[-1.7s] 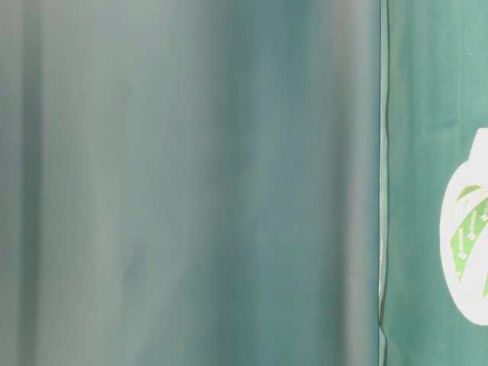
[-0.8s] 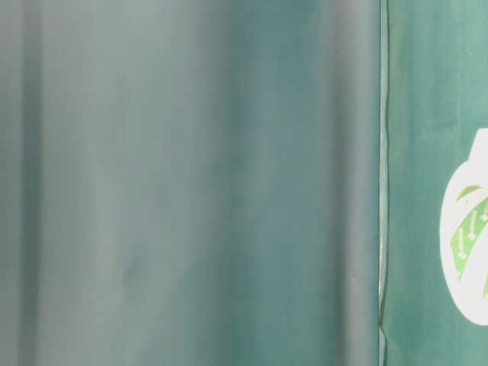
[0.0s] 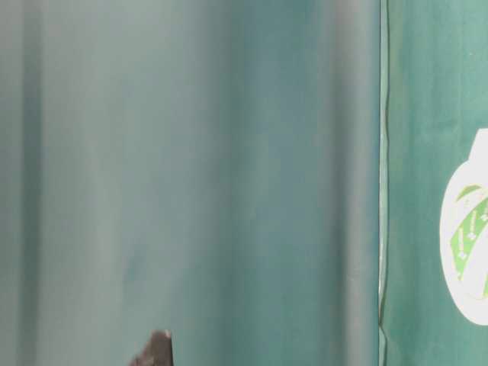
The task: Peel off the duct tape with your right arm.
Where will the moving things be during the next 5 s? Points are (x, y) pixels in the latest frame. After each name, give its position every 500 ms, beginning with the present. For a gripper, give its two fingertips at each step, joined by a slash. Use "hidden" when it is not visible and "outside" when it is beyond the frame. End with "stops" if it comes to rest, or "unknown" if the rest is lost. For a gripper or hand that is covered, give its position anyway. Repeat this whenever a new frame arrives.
white duct tape roll: (479, 239) (479, 239) (479, 239) (479, 239) (479, 239) (479, 239) (479, 239) (478, 242) (471, 253) (376, 257) (281, 261)
left gripper: (168, 332)/(158, 332) (231, 294)/(219, 284) (302, 268)/(285, 249) (393, 276)/(362, 251) (470, 259)/(424, 238) (482, 266)/(464, 238) (486, 271)/(486, 239) (486, 271)/(486, 242) (486, 269)/(486, 259) (417, 268)/(394, 261) (313, 282)/(290, 271)

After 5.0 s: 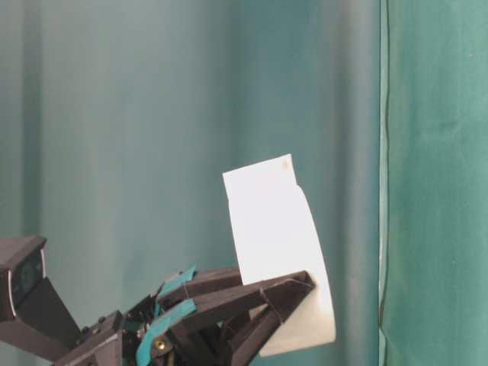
white duct tape roll: (281, 261) (281, 261) (281, 261) (281, 261) (281, 261) (281, 261) (281, 262) (285, 265) (298, 279) (299, 286) (301, 303)
left gripper: (313, 282)/(290, 271) (313, 282)/(290, 270) (313, 282)/(290, 270) (313, 281)/(290, 270) (314, 282)/(290, 270) (315, 282)/(291, 271) (315, 282)/(291, 271) (320, 284)/(295, 272) (335, 306)/(308, 288) (338, 316)/(309, 298) (347, 356)/(311, 330)
right gripper: outside outside outside (258, 143)/(240, 147) (266, 181)/(248, 177) (266, 189)/(256, 183) (264, 189)/(260, 185) (266, 189)/(263, 184) (269, 186)/(265, 182) (266, 187)/(263, 182) (265, 184)/(262, 179)

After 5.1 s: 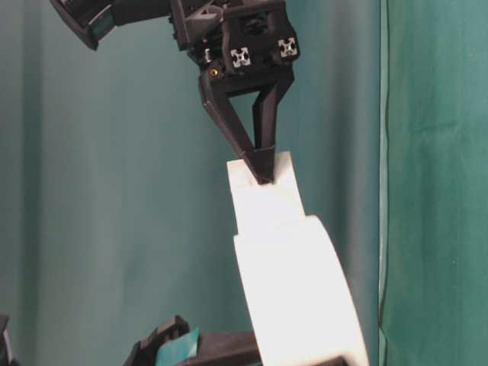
white duct tape roll: (302, 307) (279, 322) (276, 324) (274, 325) (283, 329) (295, 334) (301, 337) (306, 342) (313, 347) (331, 338) (363, 321)
left gripper: (349, 364)/(312, 337) outside outside outside outside outside outside outside outside outside (410, 359)/(372, 350)
right gripper: (265, 183)/(262, 178) (257, 175)/(254, 171) (259, 173)/(256, 169) (261, 171)/(258, 167) (263, 170)/(260, 166) (265, 169)/(262, 166) (267, 170)/(264, 166) (270, 169)/(264, 166) (277, 167)/(263, 165) (281, 168)/(262, 165) (283, 167)/(264, 164)

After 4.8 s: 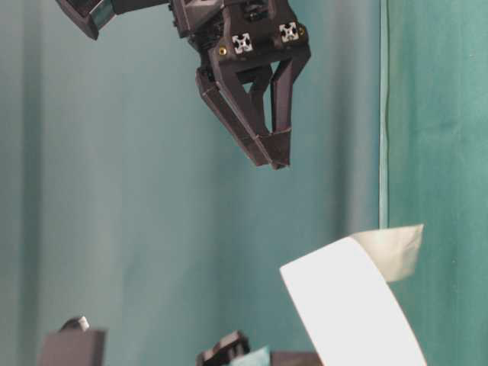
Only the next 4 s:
white duct tape roll: (360, 326) (369, 311) (377, 297) (404, 293) (441, 297) (454, 308) (457, 311) (464, 307) (468, 303)
left gripper: (408, 364)/(370, 358) (415, 346)/(377, 335) (422, 327)/(384, 312) (449, 325)/(411, 307) (486, 334)/(450, 313) (486, 347)/(464, 324) (486, 353)/(460, 326) (486, 353)/(469, 325) (451, 348)/(431, 320)
right gripper: (281, 168)/(262, 165) (286, 165)/(266, 163) (291, 162)/(270, 161) (293, 161)/(272, 160) (294, 160)/(273, 159) (294, 160)/(273, 159) (296, 159)/(275, 159) (299, 158)/(277, 158) (300, 157)/(278, 157)

